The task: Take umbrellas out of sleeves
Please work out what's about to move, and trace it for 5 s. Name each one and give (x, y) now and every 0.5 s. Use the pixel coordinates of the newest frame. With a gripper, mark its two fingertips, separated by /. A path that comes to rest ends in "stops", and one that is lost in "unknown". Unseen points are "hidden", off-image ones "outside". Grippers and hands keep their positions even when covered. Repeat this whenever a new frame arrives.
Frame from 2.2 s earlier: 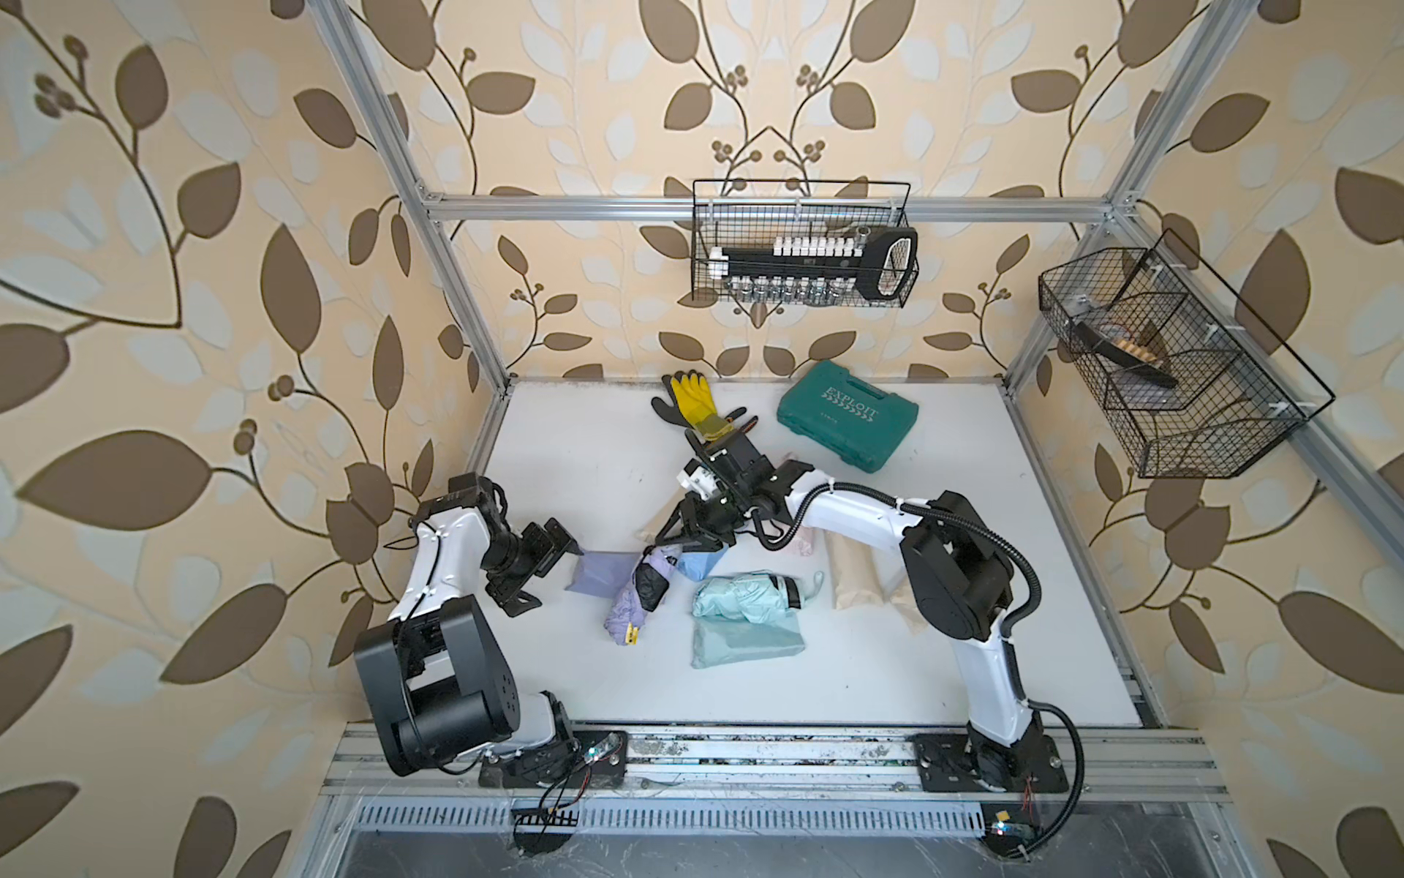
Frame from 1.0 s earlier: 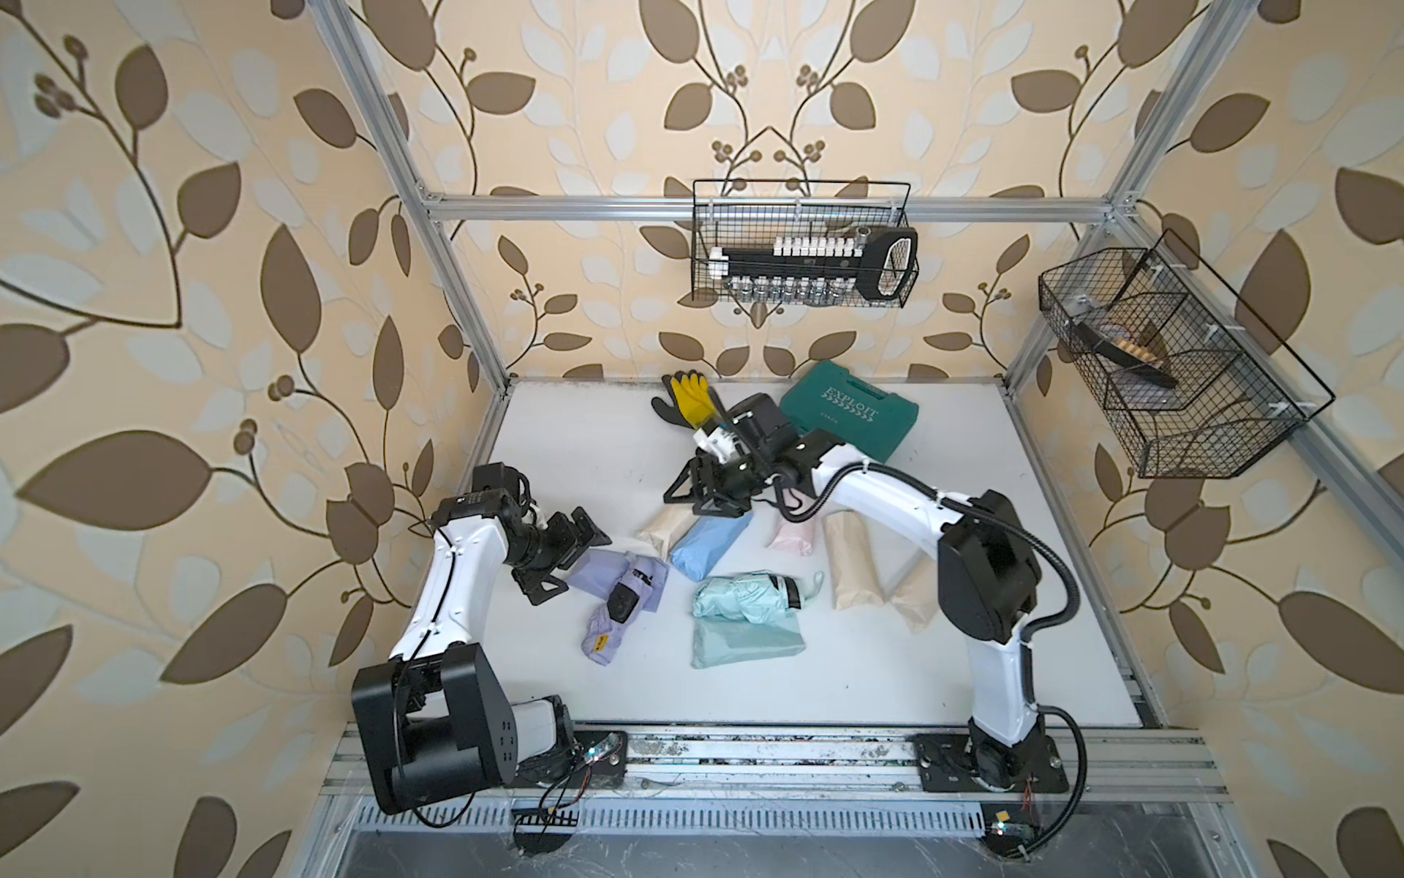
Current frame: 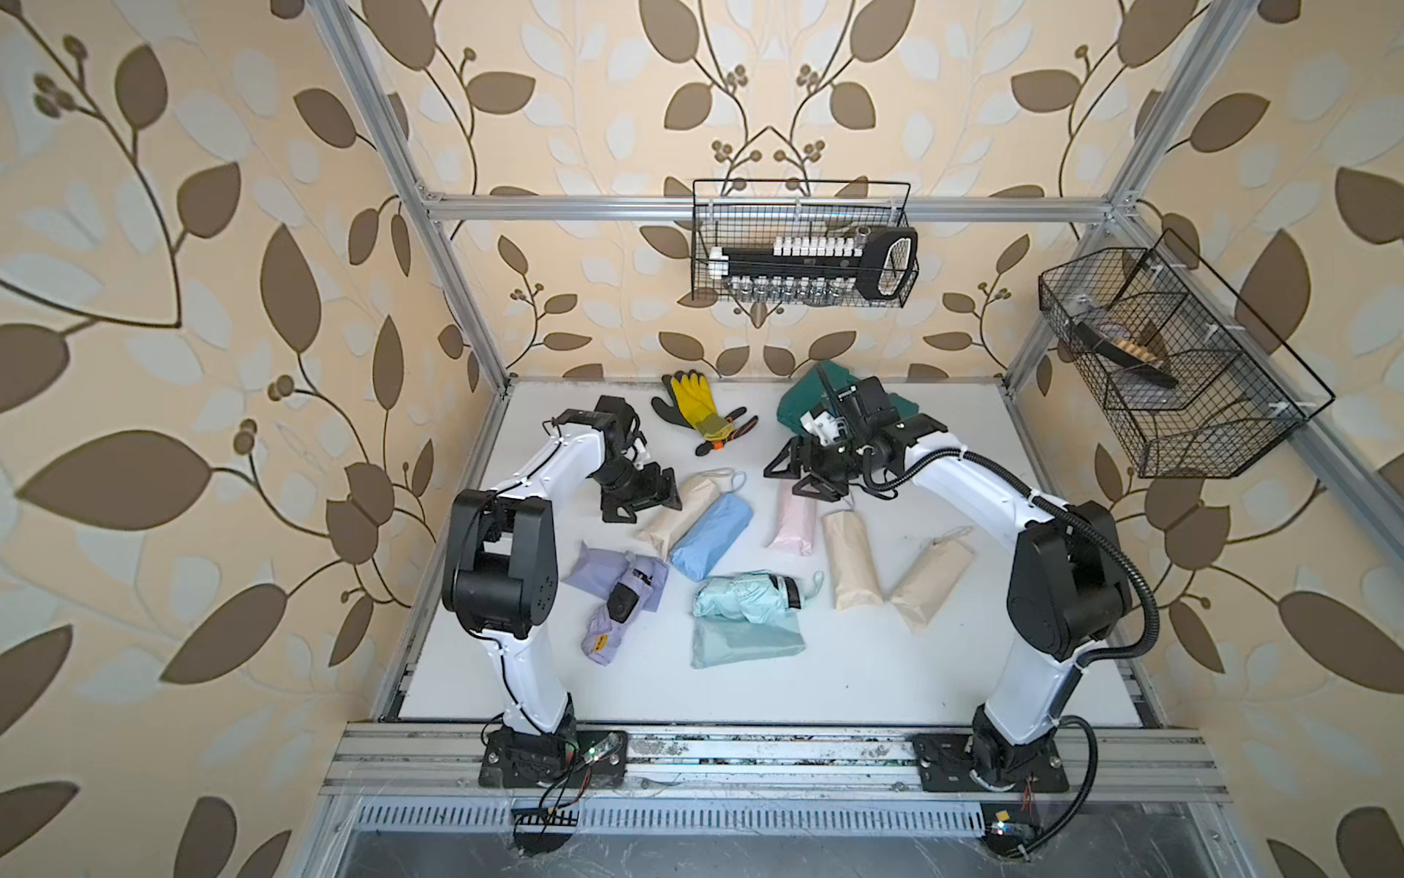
beige folded umbrella: (680, 511) (681, 511) (680, 509) (682, 504) (691, 496) (702, 510) (706, 517) (707, 521) (704, 516) (702, 506) (700, 503)
beige umbrella sleeve: (678, 514) (679, 514) (678, 512) (680, 506) (689, 500) (699, 514) (704, 522) (705, 525) (702, 520) (699, 511) (698, 507)
robot's left gripper: (638, 520)/(680, 508) (648, 525)/(687, 521) (655, 530)/(685, 530) (661, 530)/(677, 530) (679, 524)/(694, 525) (684, 533)/(699, 536) (690, 542)/(705, 545) (688, 545)/(703, 549) (686, 536)/(701, 542) (682, 524)/(697, 530) (681, 522)/(695, 528)
robot's right gripper: (766, 473)/(792, 490) (765, 474)/(789, 491) (764, 474)/(789, 491) (764, 473)/(790, 491) (755, 457)/(776, 475) (732, 457)/(748, 470) (723, 462)/(736, 473) (717, 464)/(724, 470) (701, 450)/(702, 450) (736, 426)/(749, 443) (708, 440)/(722, 458)

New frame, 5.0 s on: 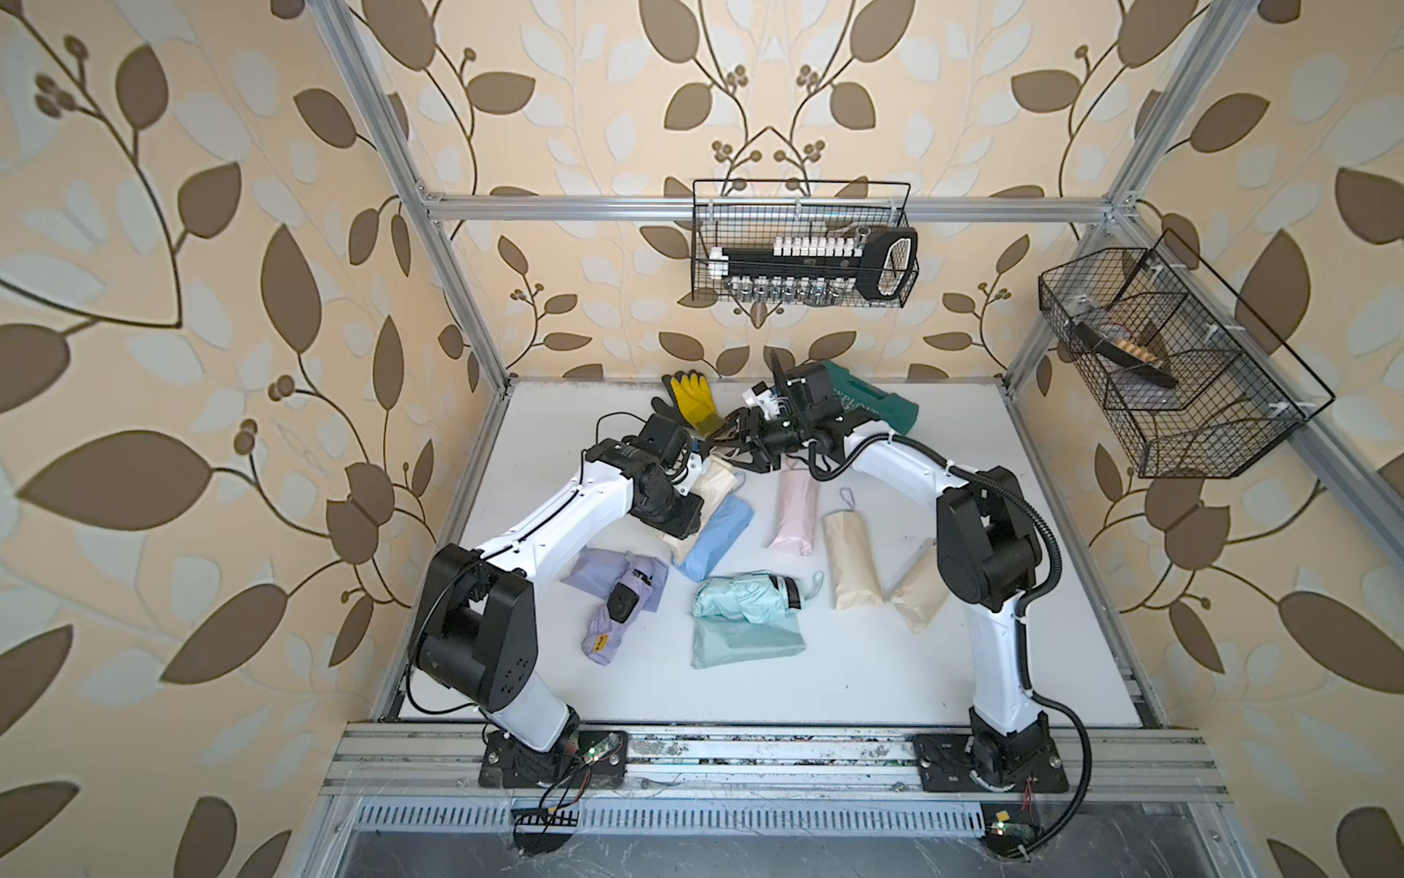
robot's left gripper: (681, 522)/(695, 528) (680, 526)/(695, 533) (673, 522)/(689, 530) (649, 512)/(694, 523) (652, 514)/(683, 494) (663, 518)/(682, 498) (655, 527)/(670, 505) (664, 508)/(667, 502) (660, 507)/(661, 506) (656, 511)/(657, 510) (645, 511)/(646, 510)
robot's right gripper: (708, 440)/(722, 458) (710, 453)/(711, 455) (698, 439)/(699, 439) (706, 436)/(707, 437) (712, 439)/(713, 439) (712, 441)/(713, 441) (711, 439)/(712, 440) (711, 440)/(712, 441) (714, 444)/(715, 445) (732, 445)/(732, 446) (733, 445)/(734, 446)

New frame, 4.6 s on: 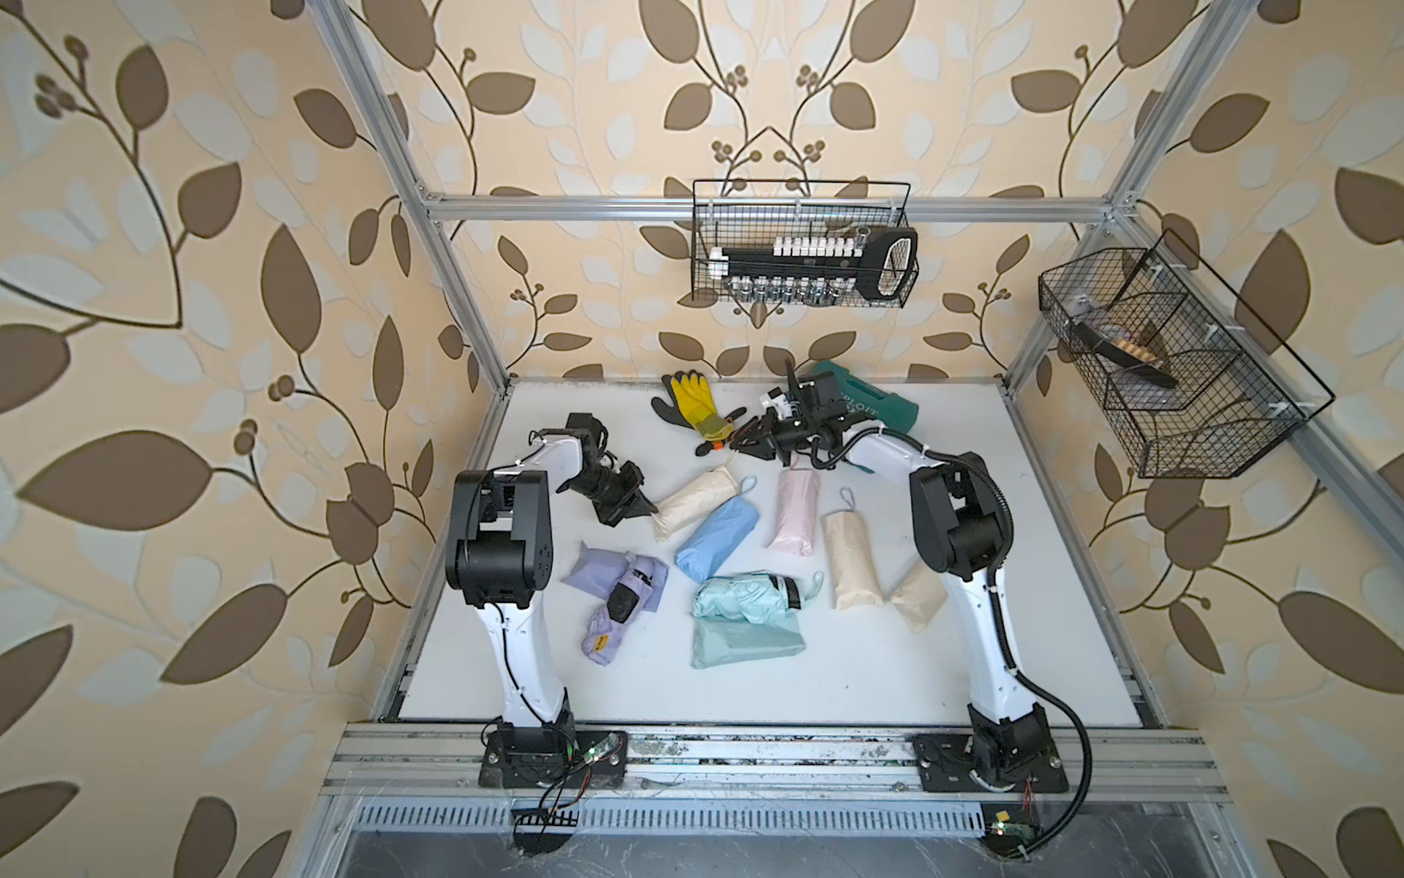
beige folded umbrella: (695, 496) (684, 500) (670, 502) (665, 503) stops
beige umbrella sleeve: (693, 498) (682, 503) (668, 504) (663, 505) stops
robot's left gripper: (654, 512)/(655, 511) (644, 511)/(645, 511) (626, 507)/(627, 506) (623, 509)/(623, 508) stops
robot's right gripper: (733, 443)/(733, 444) (733, 445)/(734, 446) (734, 444)/(734, 445) (720, 432)/(729, 444) (707, 463)/(722, 480) (701, 472)/(716, 488) (696, 460)/(711, 477) (697, 470)/(698, 471) (716, 459)/(716, 459) (727, 448)/(728, 449) (747, 446)/(748, 447)

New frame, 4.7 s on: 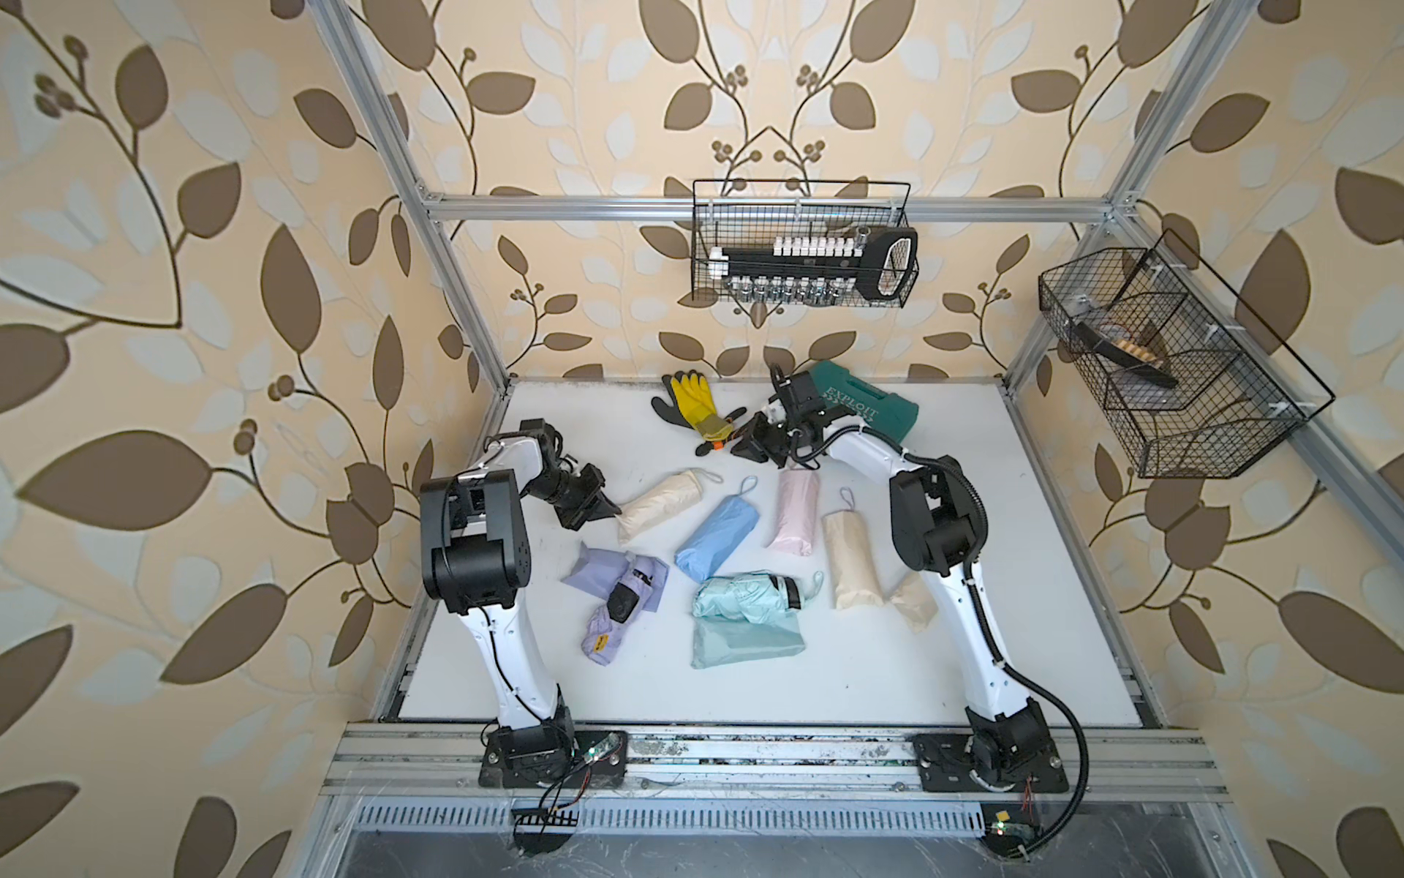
beige folded umbrella: (660, 500) (655, 496) (650, 492) (648, 492) (645, 489) (647, 489) (647, 488) (647, 489) (663, 489) (676, 485) (684, 483)
robot's right gripper: (734, 448)/(735, 449) (717, 428)/(735, 448) (695, 471)/(711, 486) (690, 479)/(701, 491) (684, 469)/(693, 481) (682, 461)/(690, 475) (676, 461)/(683, 471) (676, 467)/(680, 474) (693, 467)/(698, 475) (708, 461)/(712, 469) (717, 456)/(721, 464)

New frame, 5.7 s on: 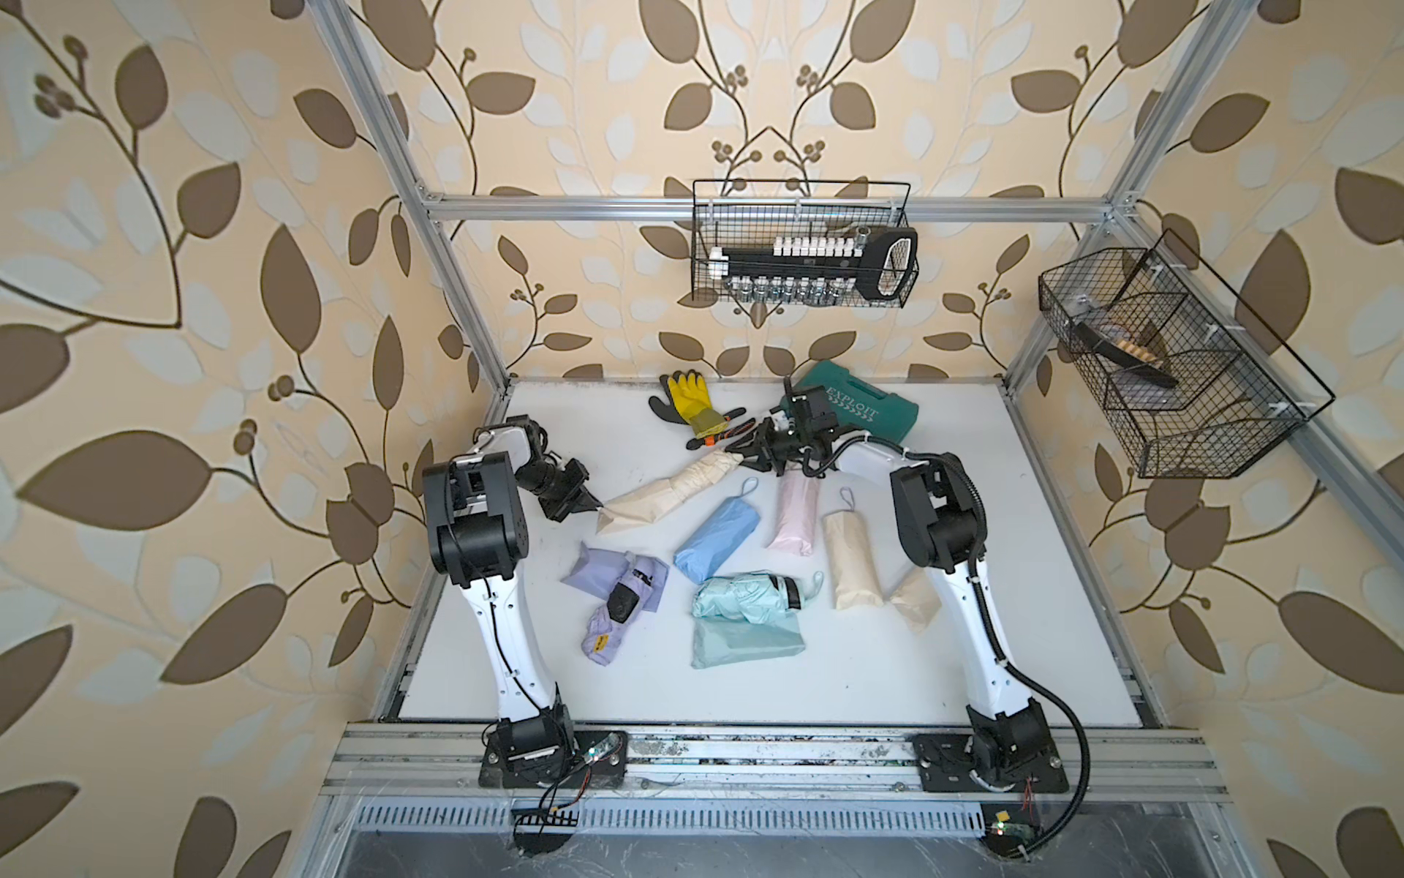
beige folded umbrella: (700, 474) (713, 465) (712, 453) (696, 465) (677, 483) (663, 498) stops
beige umbrella sleeve: (638, 505) (637, 501) (629, 497) (629, 491) (630, 484) (633, 477) (636, 472) (601, 479) (606, 493) stops
robot's left gripper: (598, 508)/(599, 507) (595, 508)/(596, 507) (589, 508)/(590, 507) (577, 498)/(577, 496) (594, 494)/(594, 493) (593, 488)/(594, 487) (584, 496)/(598, 475) (571, 486)/(595, 457) (624, 518)/(662, 498) (656, 499)/(696, 484) (675, 532)/(720, 532)
robot's right gripper: (730, 448)/(734, 456) (743, 438)/(747, 446) (742, 427)/(745, 435) (717, 439)/(720, 447) (688, 469)/(693, 477) (685, 460)/(696, 481) (712, 428)/(724, 453) (743, 396)/(764, 420) (796, 468)/(828, 484) (790, 491)/(826, 507) (786, 493)/(822, 513)

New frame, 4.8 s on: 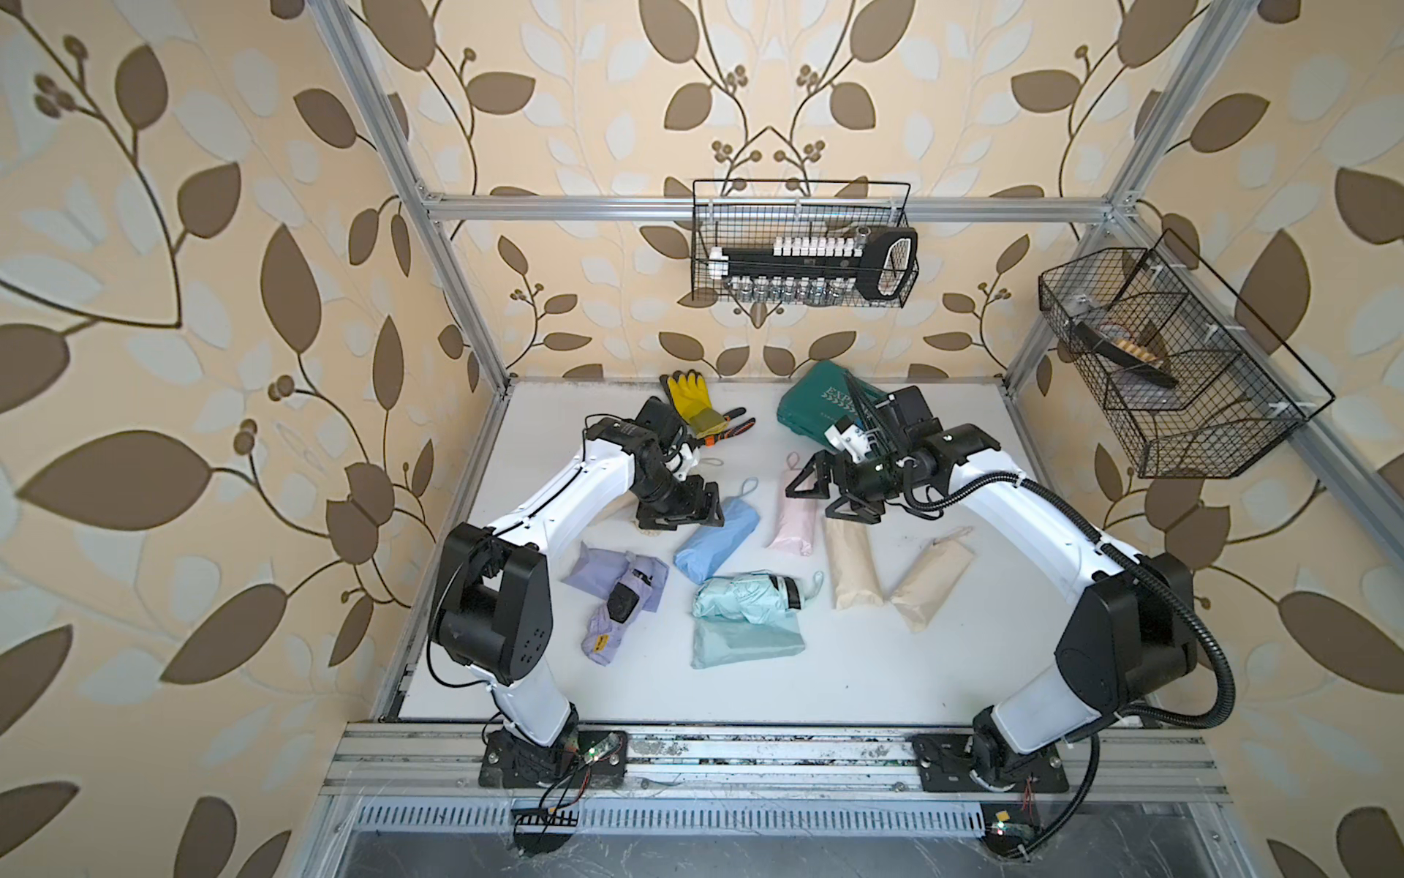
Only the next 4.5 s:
blue umbrella in sleeve: (715, 538) (715, 538) (717, 540) (716, 537) (715, 533) (713, 520) (720, 520) (731, 521) (738, 521) (745, 522)
robot's left gripper: (677, 527)/(720, 523) (684, 542)/(727, 547) (691, 541)/(727, 551) (706, 542)/(715, 545) (704, 536)/(709, 538) (693, 529)/(698, 531) (705, 534)/(709, 537) (719, 527)/(723, 530) stops
robot's right gripper: (788, 493)/(824, 512) (786, 500)/(823, 522) (785, 498)/(821, 520) (787, 494)/(822, 517) (784, 479)/(818, 502) (788, 464)/(813, 489) (761, 470)/(781, 492) (756, 474)/(773, 493) (764, 468)/(783, 483) (773, 476)/(789, 486)

